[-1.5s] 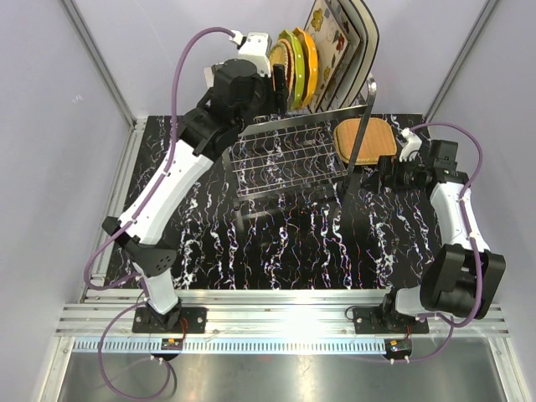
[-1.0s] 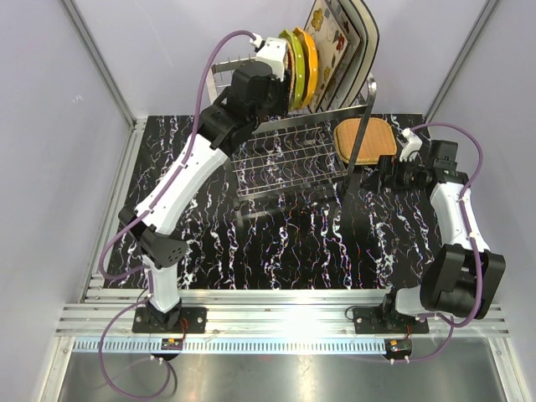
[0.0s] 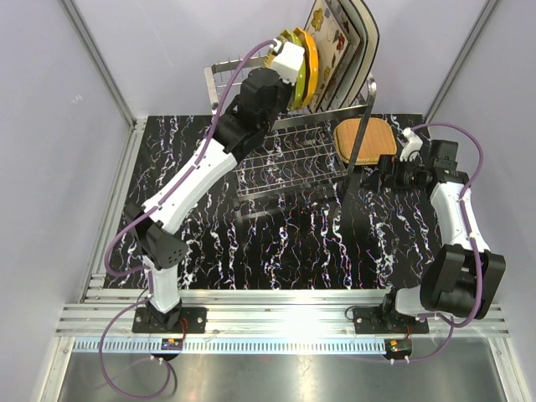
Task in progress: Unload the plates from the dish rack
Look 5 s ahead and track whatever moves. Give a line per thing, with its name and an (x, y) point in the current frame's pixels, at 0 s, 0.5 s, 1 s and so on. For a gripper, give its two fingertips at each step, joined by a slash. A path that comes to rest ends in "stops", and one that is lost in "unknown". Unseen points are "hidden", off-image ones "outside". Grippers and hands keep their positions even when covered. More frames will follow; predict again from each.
round yellow bamboo plate: (276, 73) (267, 48) (259, 24) (283, 71) (307, 122) (319, 160) (324, 191) (320, 208) (323, 213) stops
robot's left gripper: (280, 83)/(281, 84) (275, 67)/(275, 67) (269, 56)/(269, 56) (277, 85)/(277, 85) (302, 153)/(302, 153) (311, 191)/(311, 191) (312, 217)/(312, 217) (309, 232)/(309, 232) (314, 234)/(314, 234) stops
robot's right gripper: (361, 185)/(381, 184) (362, 183)/(381, 182) (362, 181)/(382, 180) (363, 175)/(382, 173) (368, 163)/(387, 157) (370, 156)/(390, 150) (371, 152)/(392, 150) (361, 161)/(375, 165) (346, 182)/(357, 188) (341, 194)/(349, 198) (342, 198)/(345, 200)

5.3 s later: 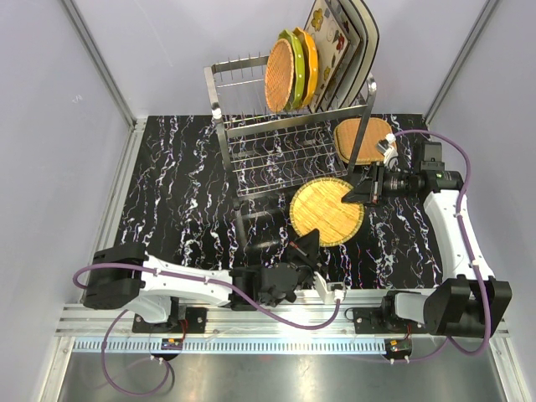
round yellow bamboo plate: (327, 212) (332, 203) (346, 198) (365, 201) (369, 205) (368, 209) stops
robot's left gripper: (318, 233)/(318, 233) (316, 222)/(318, 241) (289, 215)/(303, 244) (260, 205)/(287, 228) (253, 205)/(283, 225) (239, 199)/(272, 214) (226, 166)/(261, 173) (240, 109)/(272, 109) (264, 92)/(288, 93) (271, 96)/(291, 98) (272, 93)/(291, 96)
robot's right gripper: (342, 200)/(343, 200) (342, 198)/(343, 198) (365, 188)/(366, 188) (383, 194)/(384, 195) (384, 200)/(385, 200) (382, 204)/(386, 205) (380, 203)/(397, 209) (388, 191)/(410, 192) (384, 187)/(403, 189) stops

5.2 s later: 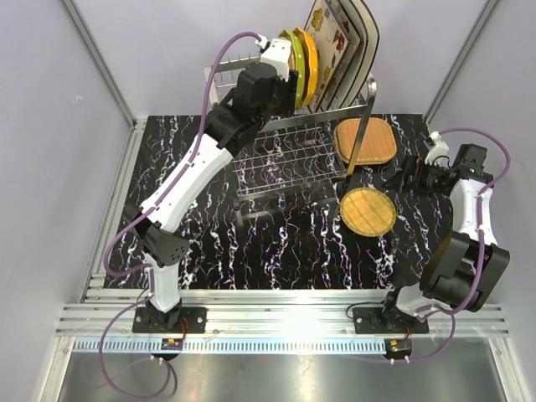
round orange wicker plate: (280, 75) (280, 75) (282, 72) (280, 65) (265, 35) (261, 25) (282, 62) (312, 124) (324, 168) (329, 189) (336, 195)
robot's left gripper: (275, 90)/(292, 94) (275, 83)/(291, 88) (287, 86)/(288, 86) (287, 80)/(288, 80) (270, 56)/(271, 56) (268, 56)/(268, 57) (281, 92)/(282, 92) (306, 156)/(307, 157) (310, 194)/(310, 194) (318, 207)/(317, 208) (326, 213)/(326, 213)
robot's right gripper: (383, 186)/(402, 189) (382, 186)/(401, 188) (382, 185)/(401, 188) (382, 185)/(401, 188) (382, 185)/(401, 188) (382, 184)/(401, 187) (383, 179)/(402, 180) (385, 166)/(401, 164) (383, 160)/(393, 162) (381, 160)/(386, 166) (355, 176)/(361, 182)

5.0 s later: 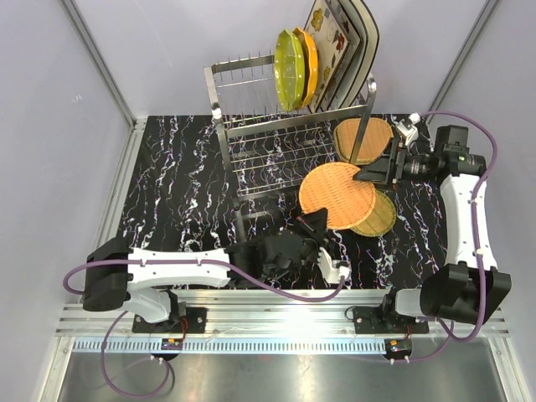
round orange wicker plate: (337, 195) (339, 195) (340, 195) (345, 190) (355, 182) (362, 184) (366, 191) (368, 200) (371, 206) (373, 209) (382, 209)
robot's left gripper: (326, 213)/(326, 213) (329, 213)/(329, 213) (329, 207)/(328, 216) (320, 200)/(324, 226) (300, 203)/(310, 229) (283, 205)/(304, 231) (259, 206)/(289, 224) (251, 209)/(282, 222) (252, 209)/(282, 222) (251, 208)/(281, 219) (254, 193)/(283, 199)
robot's right gripper: (353, 177)/(360, 183) (352, 184)/(354, 186) (352, 185)/(353, 186) (358, 180)/(359, 181) (367, 173)/(368, 174) (375, 173)/(376, 174) (380, 182)/(380, 182) (380, 194)/(381, 194) (382, 199)/(384, 201) (380, 202)/(393, 208) (388, 204)/(404, 206)

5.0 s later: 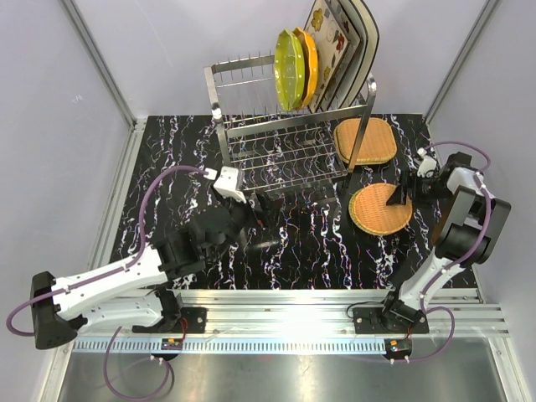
green polka-dot plate: (290, 70) (290, 70) (290, 70) (290, 70) (290, 70) (290, 70) (290, 70) (285, 66) (279, 58) (276, 50) (275, 48)
robot's left gripper: (253, 193)/(282, 199) (262, 193)/(291, 201) (276, 159)/(308, 167) (269, 95)/(301, 94) (278, 73)/(302, 70) (285, 75)/(304, 73) (297, 72)/(303, 71) (292, 58)/(292, 58) (278, 41)/(278, 41) (275, 32)/(275, 32) (274, 29)/(274, 29)
robot's right gripper: (387, 204)/(403, 207) (397, 196)/(417, 195) (388, 177)/(409, 172) (375, 174)/(394, 169) (374, 171)/(392, 167) (373, 170)/(392, 167) (373, 171)/(391, 168) (373, 171)/(391, 168) (373, 170)/(391, 168) (374, 169)/(392, 167) (373, 166)/(391, 162)

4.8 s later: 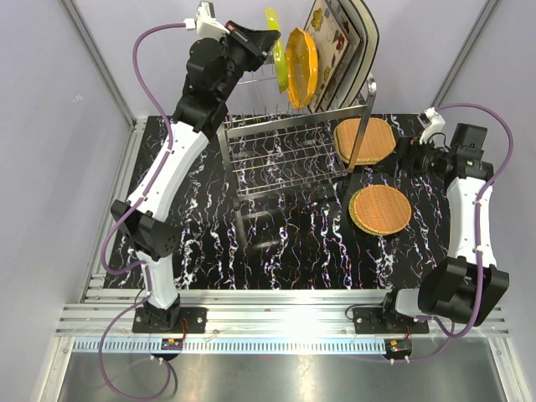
green polka-dot plate: (276, 49) (273, 47) (268, 43) (265, 48) (263, 53) (261, 50) (258, 46) (243, 42) (253, 34) (265, 40) (303, 53)
robot's left gripper: (275, 31)/(275, 31) (269, 26)/(269, 26) (261, 23)/(261, 23) (255, 32)/(255, 32) (253, 35)/(253, 35) (254, 38)/(254, 38) (248, 35)/(248, 35) (234, 38)/(234, 37) (213, 47)/(202, 29) (207, 80)/(208, 67) (206, 114)/(224, 115)
robot's right gripper: (375, 166)/(393, 163) (369, 163)/(387, 157) (357, 158)/(375, 140) (318, 149)/(334, 116) (260, 112)/(284, 80) (259, 88)/(281, 67) (270, 65)/(278, 59) (263, 56)/(270, 50) (270, 47)/(277, 41) (276, 51)/(284, 45) (319, 56)/(329, 50)

